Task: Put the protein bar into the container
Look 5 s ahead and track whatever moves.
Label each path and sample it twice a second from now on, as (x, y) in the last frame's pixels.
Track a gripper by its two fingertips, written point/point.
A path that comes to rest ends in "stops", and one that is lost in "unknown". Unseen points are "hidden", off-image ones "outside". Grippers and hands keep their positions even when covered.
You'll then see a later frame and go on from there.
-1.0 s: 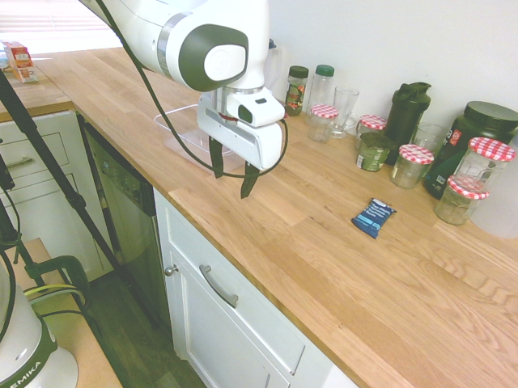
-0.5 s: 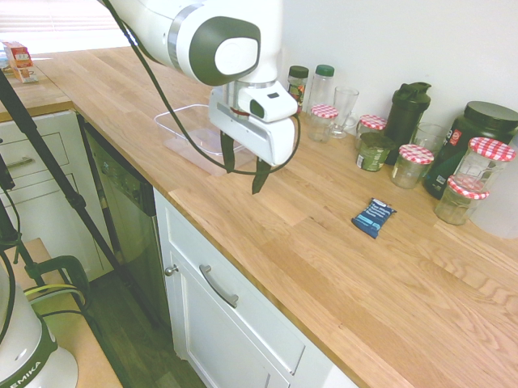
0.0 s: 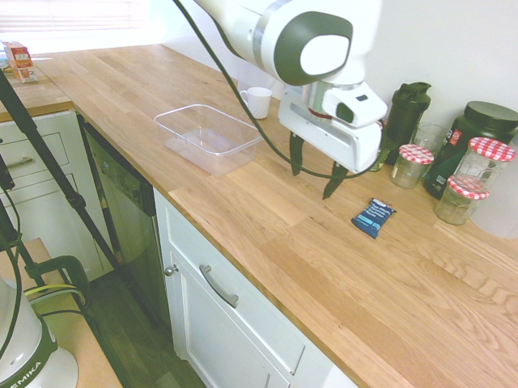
blue protein bar: (374, 217) (374, 217) (374, 217) (374, 217) (374, 217) (374, 217) (374, 217) (373, 217) (351, 189) (323, 154) (262, 134)
gripper: (327, 196)/(299, 174) (379, 207)/(347, 187) (386, 211)/(353, 192) (387, 220)/(355, 202) (392, 227)/(359, 209) (393, 224)/(361, 206) (394, 223)/(362, 206) (390, 221)/(364, 207) (385, 214)/(371, 206) (350, 156)/(335, 151) (266, 130)/(254, 127)

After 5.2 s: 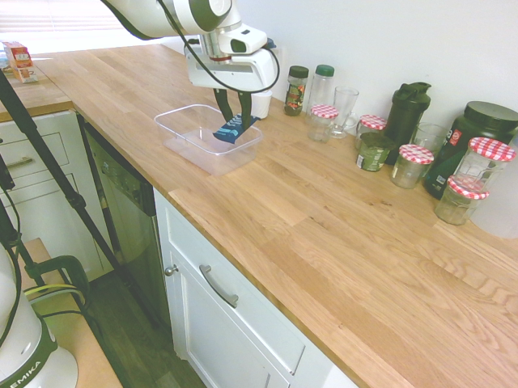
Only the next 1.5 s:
blue protein bar: (235, 128) (224, 124) (223, 121) (225, 120)
gripper: (248, 125)/(236, 123) (233, 121)/(223, 120) (231, 119)/(221, 118) (234, 117)/(224, 116)

